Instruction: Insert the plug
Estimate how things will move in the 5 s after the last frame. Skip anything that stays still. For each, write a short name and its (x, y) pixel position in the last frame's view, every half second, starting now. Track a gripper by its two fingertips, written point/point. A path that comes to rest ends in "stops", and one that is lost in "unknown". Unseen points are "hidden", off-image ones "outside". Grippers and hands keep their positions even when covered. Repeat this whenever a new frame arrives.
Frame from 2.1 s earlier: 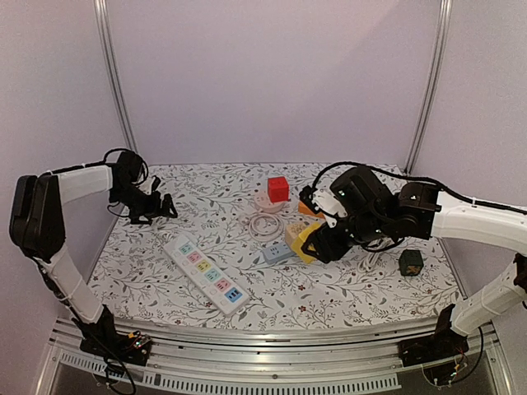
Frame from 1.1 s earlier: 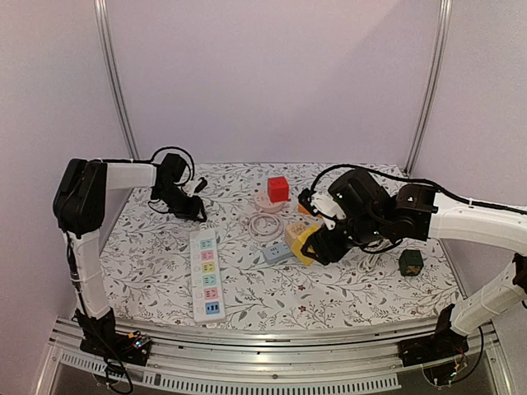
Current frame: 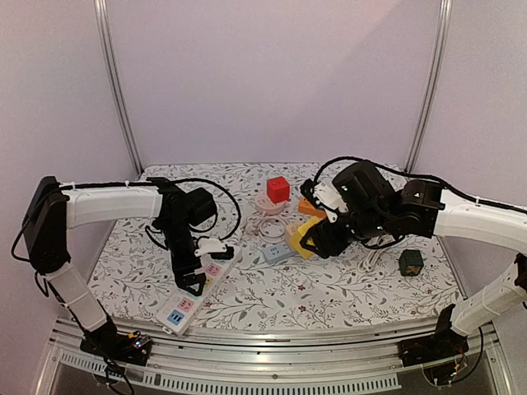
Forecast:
white power strip with coloured sockets: (200, 286) (202, 289) (212, 294) (217, 296) stops
yellow cube plug: (306, 237) (305, 238) (300, 238) (274, 248) (242, 258) (239, 261) (244, 268) stops
coiled pale pink cable: (272, 227) (272, 227) (285, 227) hidden hidden hidden hidden hidden hidden hidden hidden
robot's left gripper: (194, 268)/(199, 294) (193, 275)/(202, 298) (206, 279)/(209, 303) (217, 267)/(212, 294) (186, 233)/(190, 257) (187, 243)/(193, 264) (195, 258)/(199, 279) stops
robot's right gripper: (303, 243)/(319, 231) (300, 243)/(317, 231) (299, 243)/(315, 232) (268, 243)/(287, 234) (234, 264)/(252, 252) (231, 272)/(248, 259) (235, 271)/(252, 259) (236, 268)/(253, 258) (236, 266)/(252, 254) (237, 271)/(253, 258) (236, 271)/(252, 258)

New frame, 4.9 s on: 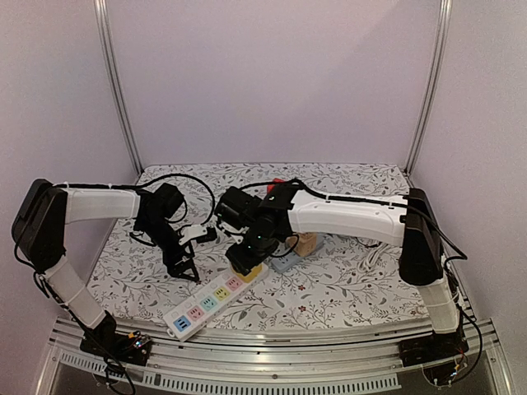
robot's left gripper: (193, 257)/(198, 280) (193, 258)/(198, 280) (193, 259)/(197, 281) (193, 259)/(197, 281) (192, 260)/(197, 282) (192, 261)/(197, 282) (192, 261)/(197, 283) (192, 261)/(197, 283) (192, 261)/(196, 283) (189, 258)/(193, 280) (178, 238)/(185, 259)

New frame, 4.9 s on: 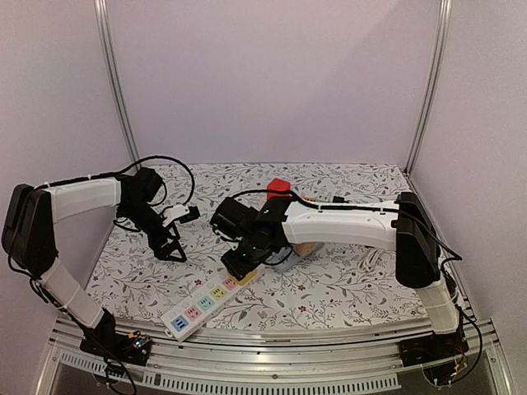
blue cube plug: (406, 206) (406, 206) (406, 206) (406, 206) (406, 206) (382, 183) (351, 153) (313, 120) (267, 151) (230, 197) (225, 198)
robot's left gripper: (179, 239)/(185, 260) (177, 237)/(184, 258) (173, 227)/(181, 249) (138, 163)/(160, 170) (142, 171)/(163, 178) (145, 173)/(165, 181) (156, 178)/(173, 189) (170, 166)/(181, 185) (160, 147)/(164, 181) (162, 162)/(154, 212) (209, 178)/(194, 238)
robot's right gripper: (237, 276)/(252, 264) (239, 281)/(263, 257) (285, 176)/(318, 162) (413, 179)/(438, 193) (401, 188)/(420, 204) (399, 202)/(414, 215) (370, 174)/(390, 184) (293, 123)/(307, 111) (249, 175)/(251, 130) (215, 230)/(209, 170) (210, 227)/(204, 167)

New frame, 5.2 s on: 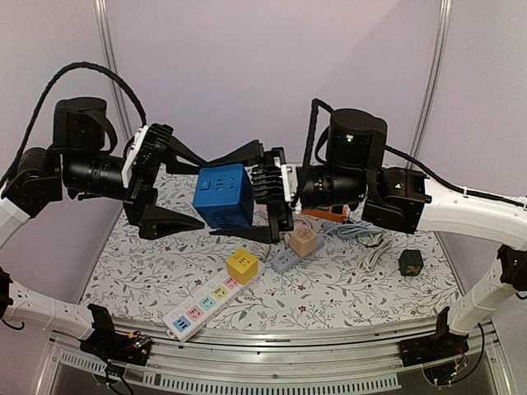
blue cube plug: (224, 197) (223, 193) (221, 183) (218, 182) (215, 192) (213, 203) (212, 208) (211, 192) (218, 178) (218, 240) (218, 280)
robot's left gripper: (215, 170)/(205, 223) (223, 174)/(209, 221) (222, 173)/(214, 202) (220, 168)/(215, 200) (205, 182)/(204, 216) (208, 193)/(206, 225) (208, 196)/(206, 229) (201, 181)/(202, 232) (145, 188)/(165, 227) (130, 253)/(143, 286) (127, 262)/(144, 290)
robot's right gripper: (210, 229)/(204, 169) (209, 226)/(203, 164) (204, 215)/(202, 151) (202, 215)/(204, 141) (240, 204)/(247, 144) (226, 239)/(227, 183) (211, 224)/(212, 190) (205, 219)/(207, 187) (221, 164)/(237, 161) (203, 242)/(224, 234) (208, 287)/(225, 273)

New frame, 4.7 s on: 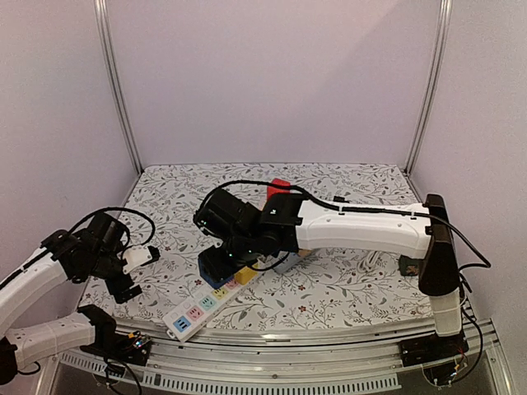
blue cube plug: (216, 269) (218, 284) (218, 285) (217, 285) (217, 286) (223, 288) stops
robot's right gripper: (205, 270)/(224, 259) (208, 287)/(225, 273) (206, 288)/(223, 274) (207, 288)/(224, 275) (210, 289)/(227, 275) (214, 288)/(230, 274) (214, 289)/(230, 275) stops

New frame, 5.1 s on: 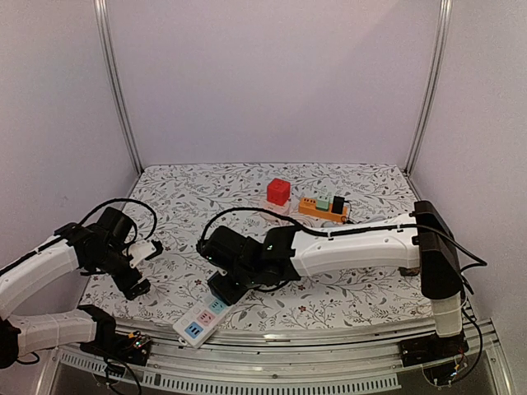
dark green cube plug: (411, 263) (411, 263) (411, 263) (411, 263) (411, 263) (411, 263) (411, 263) (410, 263) (405, 258) (377, 196) (313, 219)
robot's left gripper: (130, 264)/(147, 291) (130, 264)/(147, 291) (129, 265)/(146, 291) (129, 265)/(146, 291) (129, 265)/(146, 291) (128, 264)/(146, 291) (128, 264)/(146, 291) (128, 264)/(146, 291) (128, 264)/(146, 291) (128, 241)/(139, 270) (143, 226)/(139, 264)
robot's right gripper: (218, 289)/(234, 275) (221, 294)/(237, 280) (222, 294)/(238, 280) (223, 298)/(239, 278) (216, 279)/(239, 253) (368, 216)/(400, 211) (404, 253)/(434, 253) (397, 258)/(422, 260) (399, 260)/(416, 261) (371, 197)/(385, 195) (302, 238)/(306, 221)

